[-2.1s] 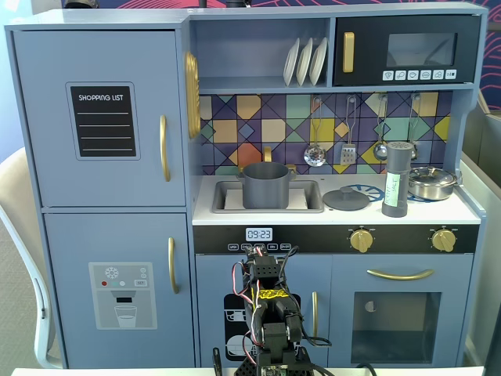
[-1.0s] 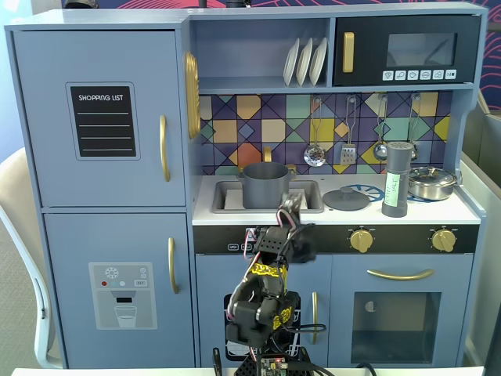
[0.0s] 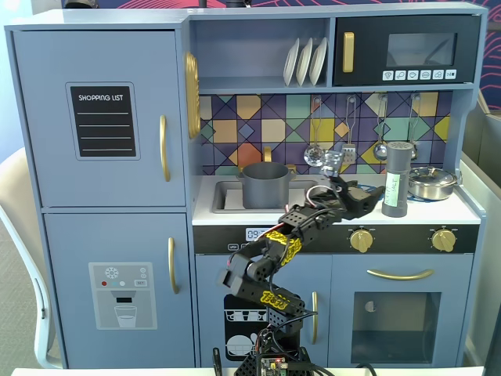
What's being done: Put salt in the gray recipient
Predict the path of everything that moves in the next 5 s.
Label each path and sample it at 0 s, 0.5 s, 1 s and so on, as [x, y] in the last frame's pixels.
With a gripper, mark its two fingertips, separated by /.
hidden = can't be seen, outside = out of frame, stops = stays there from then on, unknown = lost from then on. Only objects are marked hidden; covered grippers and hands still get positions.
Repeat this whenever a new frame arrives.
gray salt shaker: [397, 179] [397, 179] [397, 179] [396, 179] [396, 178] [395, 176] [352, 143] [287, 125] [244, 124] [241, 132] [246, 138]
black robot gripper: [358, 182]/[384, 188] [370, 179]/[396, 184] [383, 176]/[409, 181] [388, 173]/[413, 178] [387, 171]/[413, 174] [387, 168]/[413, 171] [343, 135]/[369, 144] [283, 112]/[296, 132] [249, 108]/[242, 136] [251, 120]/[234, 144] [256, 128]/[236, 149]

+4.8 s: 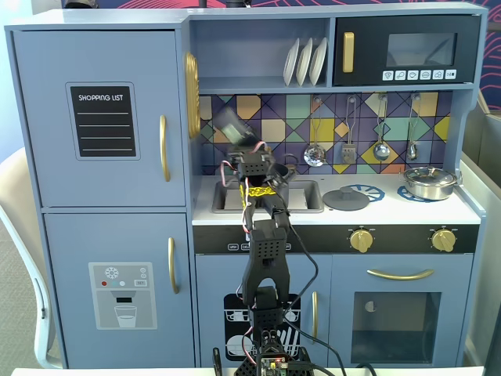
gray salt shaker: [247, 142] [243, 133] [245, 136] [249, 137] [253, 146] [244, 125] [314, 125] [377, 148] [393, 162] [395, 170] [394, 176]
black robot gripper: [258, 132]/[238, 152] [254, 121]/[234, 144] [256, 126]/[236, 147] [260, 126]/[240, 147] [264, 134]/[244, 156] [253, 112]/[235, 137] [314, 110]/[320, 137] [369, 142]/[393, 149] [385, 155]/[412, 157] [387, 161]/[413, 164] [386, 168]/[412, 171]

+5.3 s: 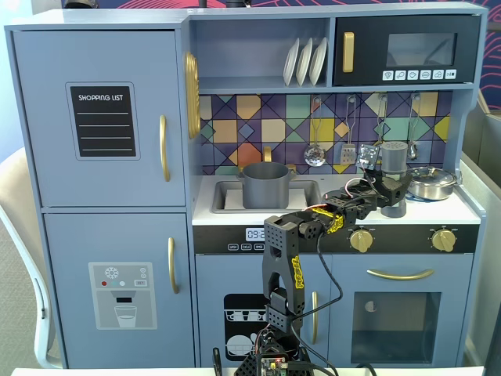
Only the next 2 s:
black robot gripper: [386, 172]/[412, 175] [369, 186]/[392, 196] [339, 205]/[357, 217] [284, 243]/[292, 245] [265, 266]/[270, 266]

